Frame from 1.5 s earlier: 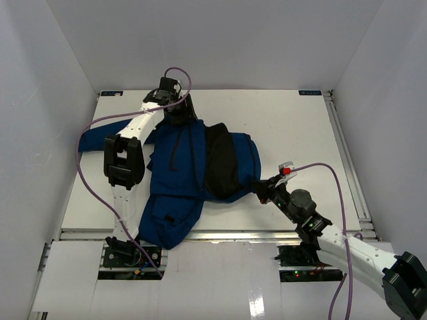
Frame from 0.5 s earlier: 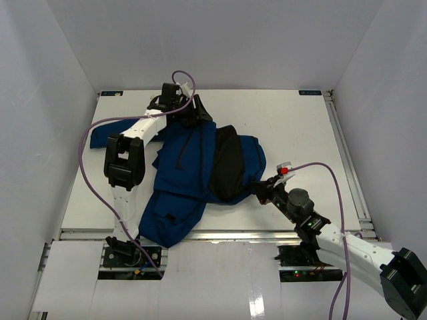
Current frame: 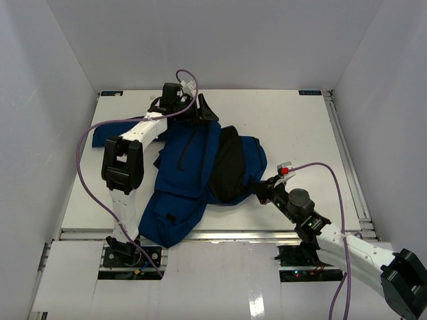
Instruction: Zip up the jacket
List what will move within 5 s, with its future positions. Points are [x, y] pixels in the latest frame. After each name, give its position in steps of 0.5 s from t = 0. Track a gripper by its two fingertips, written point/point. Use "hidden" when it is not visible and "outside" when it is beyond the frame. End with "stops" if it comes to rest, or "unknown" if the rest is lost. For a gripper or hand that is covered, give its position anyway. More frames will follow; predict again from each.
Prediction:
robot's left gripper: [211, 123]/[219, 119] [223, 124]/[231, 123] [229, 144]/[238, 144] [213, 132]/[213, 132] [179, 113]/[179, 113] [207, 141]/[217, 145] [210, 145]/[225, 150] [197, 181]/[209, 184] [199, 190]/[211, 193] [201, 195]/[212, 198] [208, 198]/[208, 198]

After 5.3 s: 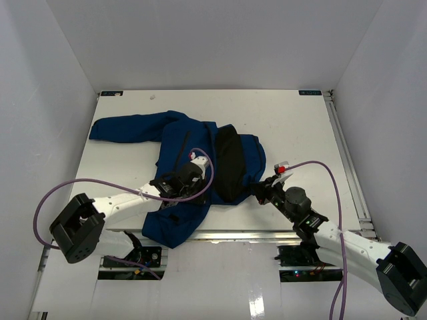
robot's left gripper: [206, 196]/[206, 196] [200, 194]/[212, 196] [202, 201]/[211, 203] [201, 196]/[212, 199] [197, 193]/[209, 196] [203, 199]/[212, 202] [201, 195]/[213, 198] [199, 193]/[211, 196] [203, 196]/[213, 199] [198, 186]/[210, 189] [201, 194]/[212, 197]

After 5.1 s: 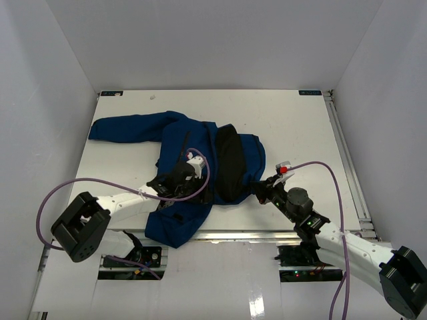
blue jacket with black lining: [188, 171] [189, 171] [189, 171] [189, 171] [187, 172] [186, 174] [185, 176] [186, 179] stops
robot's left gripper: [202, 194]/[213, 197] [206, 194]/[211, 196] [208, 194]/[208, 194] [208, 189]/[208, 189] [218, 174]/[218, 174] [219, 179]/[219, 179] [221, 185]/[221, 185] [220, 190]/[220, 190] stops
robot's right gripper: [250, 182]/[250, 182] [250, 182]/[250, 182] [250, 182]/[250, 182] [250, 183]/[250, 183] [237, 185]/[237, 185] [226, 189]/[226, 189] [223, 187]/[223, 187] [225, 191]/[225, 191] [228, 193]/[228, 192] [226, 194]/[226, 194] [224, 193]/[224, 193]

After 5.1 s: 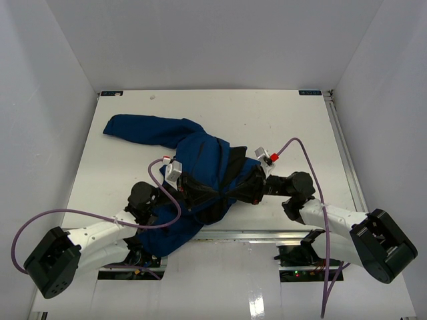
robot's left gripper: [219, 192]/[219, 192] [219, 190]/[219, 190] [220, 190]/[220, 190] [219, 191]/[219, 191] [220, 191]/[220, 191] [220, 189]/[220, 189] [220, 187]/[220, 187] [222, 187]/[222, 187] [222, 186]/[222, 186] [223, 184]/[223, 184] [224, 181]/[224, 181]
robot's right gripper: [224, 194]/[224, 194] [223, 193]/[223, 193] [223, 191]/[223, 191] [223, 189]/[223, 189] [222, 189]/[222, 189] [223, 184]/[223, 184] [224, 182]/[224, 182] [224, 182]/[224, 182] [225, 181]/[226, 180] [225, 177]/[225, 177] [226, 172]/[226, 172]

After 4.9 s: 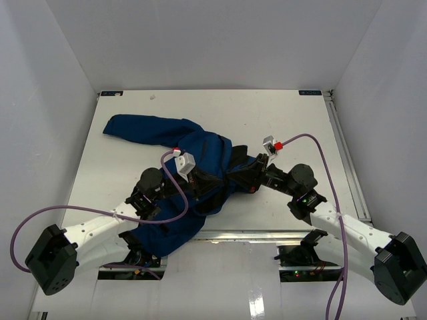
robot's left gripper: [224, 181]/[224, 181] [225, 179]/[225, 179] [228, 177]/[228, 177] [231, 178]/[231, 178] [235, 192]/[235, 192] [231, 191]/[231, 191] [230, 187]/[230, 187] [228, 190]/[228, 190] stops
robot's right gripper: [226, 173]/[226, 173] [227, 170]/[227, 170] [229, 167]/[229, 167] [231, 168]/[231, 168] [236, 178]/[237, 176] [246, 174]/[256, 167] [234, 164]/[250, 151] [225, 206]/[233, 191] [224, 215]/[229, 201] [223, 213]/[226, 200] [223, 209]/[226, 199]

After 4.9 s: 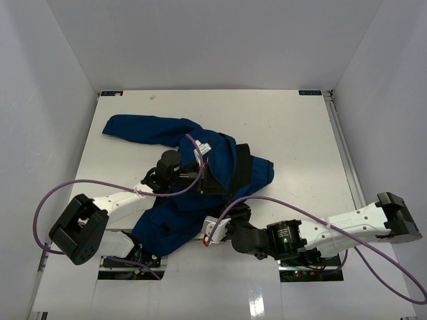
robot's right gripper: [223, 211]/[226, 200] [225, 203]/[226, 198] [227, 198]/[227, 196] [226, 198]/[226, 197] [225, 197]/[225, 197] [224, 197]/[224, 196] [220, 198]/[221, 196] [222, 195]/[222, 195] [226, 195]/[226, 195] [229, 194]/[230, 193] [218, 207]/[223, 196]

